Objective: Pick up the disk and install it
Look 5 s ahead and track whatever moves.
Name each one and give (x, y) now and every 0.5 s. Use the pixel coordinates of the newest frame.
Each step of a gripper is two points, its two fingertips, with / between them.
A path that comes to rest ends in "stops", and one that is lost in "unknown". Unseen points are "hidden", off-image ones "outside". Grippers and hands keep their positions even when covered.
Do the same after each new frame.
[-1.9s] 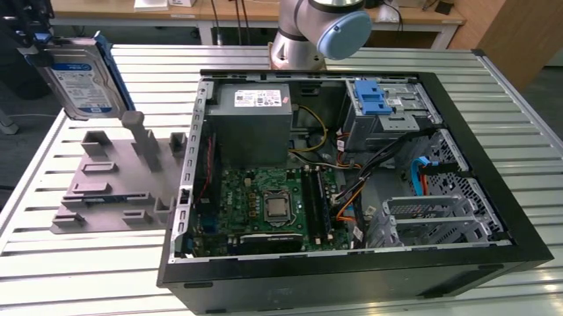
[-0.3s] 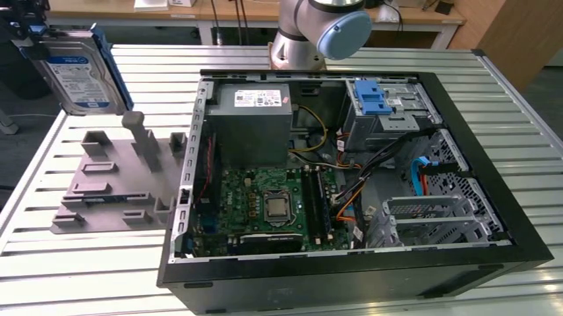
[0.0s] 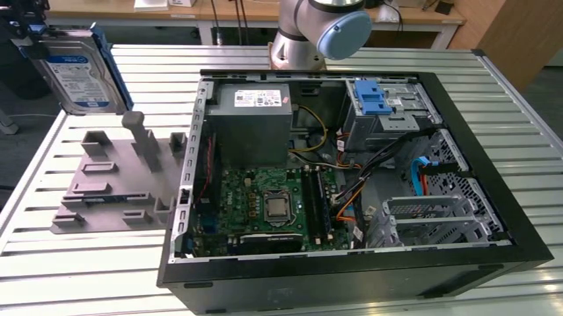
hard disk in blue caddy: (79, 71) (78, 70) (77, 68) (76, 66) (74, 64) (73, 62) (72, 61) (71, 59) (70, 57) stops
gripper: (52, 49)/(44, 59) (51, 48)/(43, 58) (50, 45)/(42, 55) (49, 43)/(40, 53) (47, 40)/(39, 50) (46, 38)/(37, 48) (45, 36)/(36, 46) (44, 34)/(35, 44) (43, 32)/(34, 42) stops

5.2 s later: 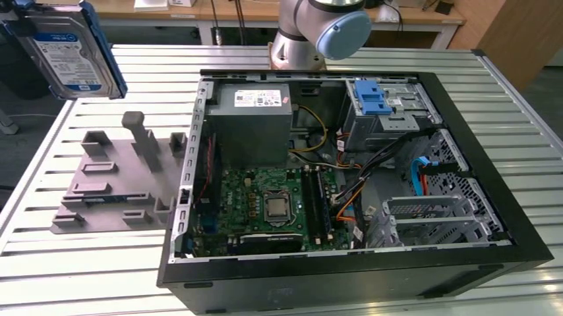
hard disk in blue caddy: (68, 52) (66, 50) (65, 47) (64, 45) (63, 43) (62, 41) (61, 39) (60, 37) (59, 36) (57, 34) (56, 32)
gripper: (41, 27)/(31, 37) (39, 25)/(30, 34) (38, 22)/(29, 32) (37, 20)/(27, 29) (36, 17)/(26, 27) (35, 15)/(25, 24) (34, 13)/(24, 22) (33, 11)/(23, 20) (32, 8)/(22, 18) (31, 6)/(21, 15) (30, 4)/(19, 13)

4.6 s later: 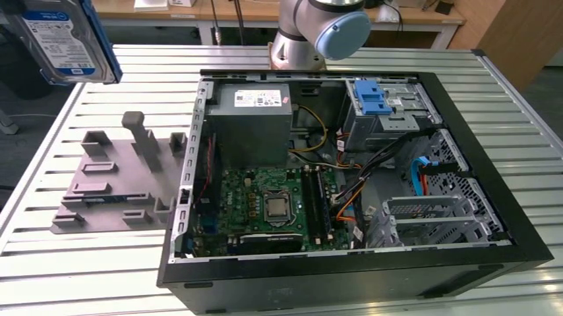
hard disk in blue caddy: (57, 33) (56, 31) (53, 27) (51, 23) (49, 19) (47, 17) (47, 15) (48, 17) (50, 18) stops
gripper: (31, 6)/(20, 15) (29, 3)/(19, 12) outside/(16, 8) outside/(13, 3) outside outside outside outside outside outside outside/(13, 1)

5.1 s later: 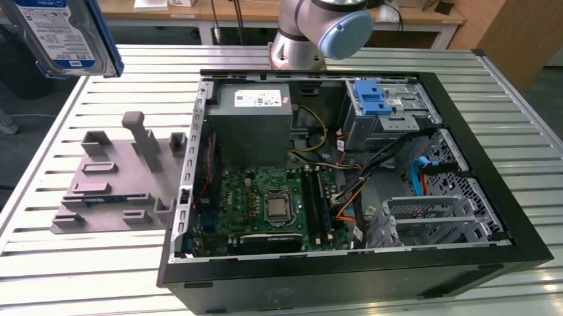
hard disk in blue caddy: (53, 21) (56, 23) (58, 26) (60, 29) (62, 32) (65, 33) (68, 35) (71, 36) (75, 37) (78, 37) (81, 38)
gripper: outside/(14, 1) outside/(18, 3) outside/(19, 5) outside/(19, 8) (31, 1)/(20, 11) (35, 2)/(23, 13) (39, 4)/(28, 14) (44, 5)/(33, 15) (47, 6)/(36, 16) (51, 6)/(40, 17) (54, 7)/(44, 17)

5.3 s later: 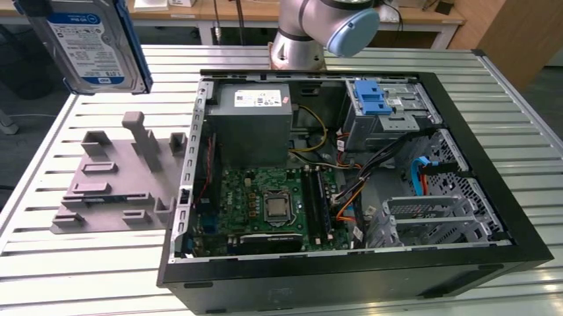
hard disk in blue caddy: (84, 38) (87, 38) (91, 39) (94, 39) (98, 40) (101, 41) (105, 41) (109, 42) (113, 42) (117, 43) (121, 43)
gripper: (56, 7)/(45, 18) (60, 8)/(49, 18) (63, 8)/(53, 19) (65, 8)/(55, 19) (68, 9)/(59, 19) (72, 9)/(63, 20) (76, 10)/(67, 20) (80, 10)/(71, 21) (85, 11)/(76, 22) (90, 11)/(82, 22) (95, 12)/(87, 23)

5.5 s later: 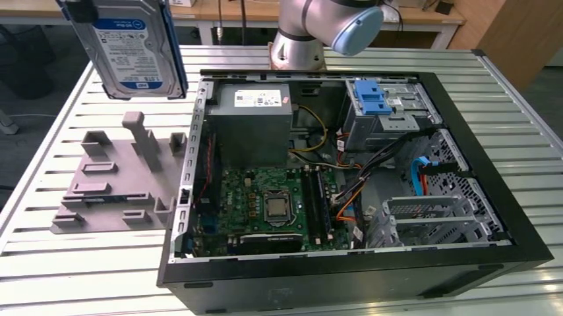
hard disk in blue caddy: (126, 44) (130, 44) (134, 45) (138, 46) (142, 46) (146, 47) (151, 47) (155, 47) (159, 48) (163, 49) (165, 49)
gripper: (100, 13)/(92, 23) (104, 13)/(96, 24) (108, 13)/(100, 24) (112, 14)/(104, 25) (116, 15)/(109, 25) (121, 15)/(114, 26) (125, 16)/(118, 27) (129, 16)/(123, 27) (133, 17)/(127, 28) (137, 17)/(131, 29) (141, 18)/(135, 29)

